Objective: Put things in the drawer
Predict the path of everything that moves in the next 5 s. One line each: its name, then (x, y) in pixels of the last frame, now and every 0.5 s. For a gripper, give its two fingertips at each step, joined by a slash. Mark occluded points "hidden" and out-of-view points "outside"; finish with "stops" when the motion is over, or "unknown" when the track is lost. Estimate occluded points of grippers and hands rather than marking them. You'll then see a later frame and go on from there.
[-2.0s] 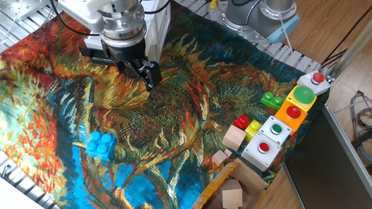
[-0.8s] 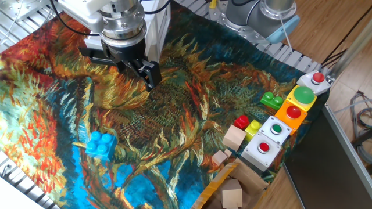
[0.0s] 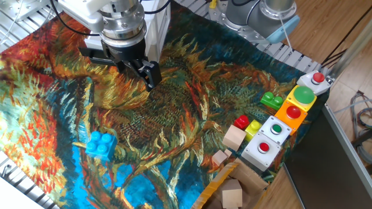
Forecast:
gripper: (150, 87)/(124, 69) (150, 87)/(124, 69) (137, 82)/(137, 82) (134, 90)/(134, 90) (134, 91)/(133, 91) (134, 92)/(134, 92) (132, 91)/(132, 91) (133, 91)/(132, 91) (133, 91)/(132, 91) (132, 93)/(126, 91) (134, 97)/(121, 93)

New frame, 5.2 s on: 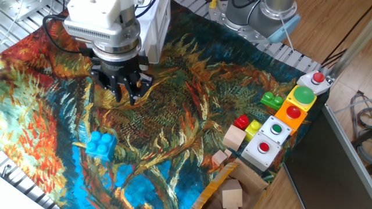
gripper: (135, 101)/(120, 97) (136, 109)/(112, 103) (125, 121)/(100, 116) (121, 129)/(95, 124) (110, 138)/(84, 132) (103, 136)/(79, 128) (105, 135)/(82, 126) (110, 139)/(83, 131) (107, 143)/(78, 135) stops

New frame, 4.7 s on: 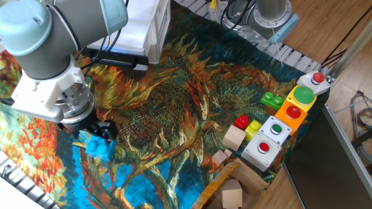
blue toy brick: (101, 146) (101, 146) (101, 146) (101, 146) (101, 146) (100, 146) (99, 146) (97, 145) (96, 143) (101, 124) (102, 120)
gripper: (108, 142)/(79, 135) (108, 145)/(78, 139) (108, 148)/(79, 142) (110, 148)/(82, 142) (113, 148)/(86, 141) (100, 148)/(97, 147) (97, 145)/(96, 145) (98, 142)/(98, 142) (95, 142)/(95, 142) (101, 123)/(101, 122) (102, 118)/(101, 118)

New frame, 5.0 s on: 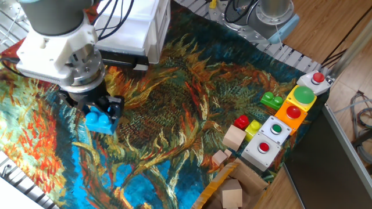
blue toy brick: (102, 120) (103, 105) (104, 92) (105, 74) (103, 66) (105, 55) (108, 46) (105, 40) (105, 32) (108, 27) (113, 28)
gripper: (102, 118)/(101, 118) (102, 107)/(101, 107) (105, 89)/(105, 89) (105, 73)/(105, 73) (104, 60)/(104, 60) (104, 55)/(103, 55) (109, 42)/(109, 42) (107, 41)/(107, 41) (106, 30)/(105, 30) (108, 26)/(107, 26) (113, 25)/(112, 25)

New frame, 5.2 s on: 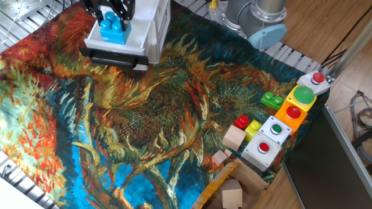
blue toy brick: (115, 29) (117, 31) (117, 34) (118, 39) (118, 42) (119, 45) (118, 48) stops
gripper: (115, 28)/(115, 28) (117, 29)/(117, 29) (117, 34)/(117, 33) (119, 39)/(117, 38) (125, 43)/(115, 41) (127, 44)/(111, 42) (129, 43)/(107, 39) (130, 40)/(105, 37) (121, 31)/(116, 30) (114, 26)/(114, 26) (113, 29)/(112, 29)

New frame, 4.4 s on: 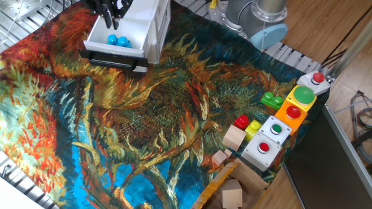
blue toy brick: (118, 49) (118, 49) (118, 49) (118, 49) (118, 49) (118, 49) (118, 49) (118, 49) (121, 41) (122, 35) (126, 28)
white drawer with black handle: (117, 46) (117, 46) (117, 46) (117, 46) (117, 46) (117, 46) (117, 46) (117, 46) (121, 38) (122, 32) (127, 24)
gripper: (115, 26)/(114, 26) (113, 27)/(113, 27) (112, 42)/(111, 42) (109, 45)/(108, 45) (106, 58)/(105, 58) (109, 63)/(108, 63) (113, 60)/(113, 60) (117, 53)/(117, 53) (120, 46)/(120, 46) (120, 38)/(120, 38) (123, 31)/(122, 30)

